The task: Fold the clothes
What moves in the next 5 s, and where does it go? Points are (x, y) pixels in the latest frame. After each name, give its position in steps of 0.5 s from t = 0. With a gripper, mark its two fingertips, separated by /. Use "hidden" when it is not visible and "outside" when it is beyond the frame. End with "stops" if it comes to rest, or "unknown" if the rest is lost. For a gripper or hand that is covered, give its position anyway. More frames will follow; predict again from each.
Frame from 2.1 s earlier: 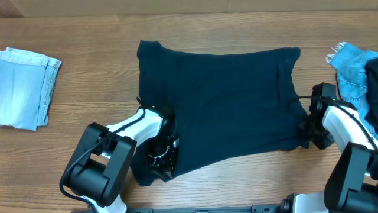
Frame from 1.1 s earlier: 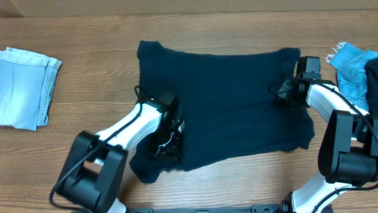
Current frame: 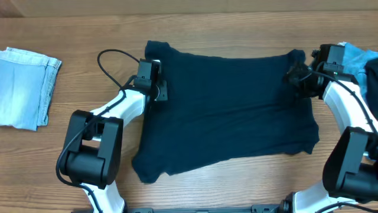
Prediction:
dark navy T-shirt: (220, 111) (199, 98) (193, 95) (196, 97) (197, 97) (196, 97) (196, 97) (194, 101) (193, 105) (197, 106) (202, 108)
robot's left gripper: (154, 88)/(162, 88) (129, 70)/(135, 69) (116, 71)/(123, 69) (118, 71)/(125, 69) (117, 71)/(127, 68) (109, 58)/(131, 55) (154, 131)/(164, 131) (153, 152)/(153, 152) (152, 163)/(152, 163) stops
robot's right gripper: (284, 74)/(298, 83) (273, 75)/(287, 83) (252, 81)/(260, 83) (293, 89)/(300, 93) (278, 61)/(290, 66) (258, 83)/(273, 89) (258, 103)/(273, 111) (259, 104)/(275, 111) (265, 114)/(265, 114) (296, 117)/(301, 121) (284, 84)/(296, 91)

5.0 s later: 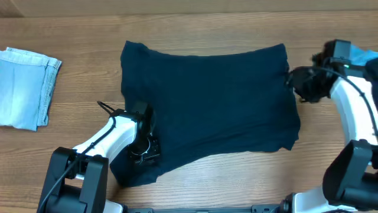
dark navy T-shirt: (202, 108) (202, 108) (202, 108) (202, 108) (202, 108) (194, 104) (189, 100) (198, 100) stops
robot's left gripper: (151, 164)/(152, 164) (151, 164)/(152, 164) (150, 164)/(153, 163) (140, 97)/(154, 97) (149, 88)/(156, 89) (126, 69)/(129, 69) (119, 65)/(122, 64) (119, 66)/(122, 66) (110, 61)/(124, 60) (148, 104)/(161, 106) (170, 152)/(182, 157)
robot's right gripper: (284, 84)/(296, 91) (262, 84)/(262, 84) (261, 70)/(272, 75) (270, 87)/(282, 96) (263, 121)/(272, 127) (263, 124)/(272, 129) (265, 134)/(270, 136) (297, 127)/(307, 136) (287, 122)/(299, 131) (277, 121)/(289, 132) (276, 118)/(288, 128)

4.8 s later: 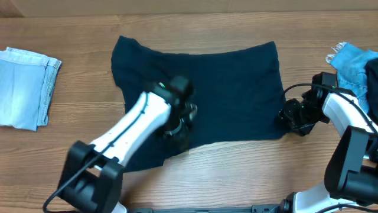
dark navy T-shirt: (196, 98) (196, 98) (196, 99) (197, 98) (198, 98) (199, 96) (198, 94) (198, 92) stops
robot's left gripper: (171, 141)/(184, 145) (164, 156)/(177, 159) (162, 158)/(162, 158) (157, 142)/(157, 142) (157, 143)/(157, 143) (156, 143)/(156, 143) (156, 137)/(156, 137) (153, 113)/(157, 114) (151, 117)/(161, 120) (151, 146)/(164, 146) (142, 155)/(155, 154)
robot's right gripper: (276, 118)/(288, 129) (275, 117)/(287, 128) (275, 118)/(287, 128) (275, 119)/(288, 130) (283, 128)/(286, 131) (304, 136)/(304, 136) (300, 112)/(300, 112) (295, 96)/(295, 96) (293, 91)/(301, 100) (282, 95)/(291, 104) (282, 95)/(291, 104)

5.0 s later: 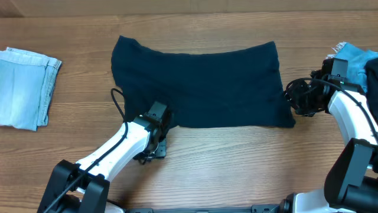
robot's left gripper: (142, 155)/(155, 155) (151, 153)/(152, 153) (139, 130)/(140, 130) (119, 93)/(128, 92) (122, 116)/(139, 115) (127, 135)/(143, 130) (132, 131)/(132, 131) (128, 132)/(128, 132) (123, 135)/(124, 135) (116, 137)/(123, 135) (101, 126)/(129, 118)
robot's right gripper: (282, 95)/(291, 104) (282, 95)/(291, 104) (282, 95)/(291, 104) (282, 95)/(291, 104) (282, 106)/(298, 120) (278, 113)/(294, 129) (278, 111)/(294, 126) (282, 121)/(285, 124) (294, 122)/(296, 124) (282, 101)/(287, 107) (269, 96)/(279, 104)

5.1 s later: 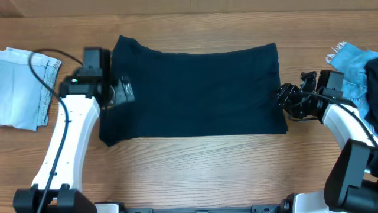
dark navy T-shirt: (195, 93) (195, 93) (195, 93) (195, 93) (195, 93) (195, 93) (195, 93) (195, 93) (194, 93) (192, 96) (189, 98)
robot's left gripper: (95, 104)/(125, 95) (97, 60)/(129, 54) (102, 64)/(133, 61) (111, 71)/(140, 68) (112, 72)/(141, 69) (113, 72)/(141, 69) (113, 74)/(141, 70) stops
robot's right gripper: (269, 94)/(279, 102) (284, 50)/(297, 58) (284, 29)/(297, 33) (267, 39)/(281, 43) (266, 43)/(280, 46) (268, 46)/(274, 48) (271, 47)/(271, 47) (279, 41)/(279, 41) (269, 56)/(269, 56) (280, 75)/(280, 76) (284, 80)/(287, 81)

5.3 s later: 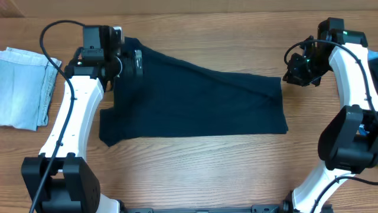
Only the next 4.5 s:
robot's left gripper: (112, 64)/(141, 61) (117, 47)/(142, 44) (107, 53)/(125, 43) (112, 56)/(126, 47) (115, 58)/(124, 52) (120, 53)/(121, 53) (119, 65)/(119, 65) (96, 57)/(115, 50) (112, 60)/(125, 53) (118, 60)/(118, 60)

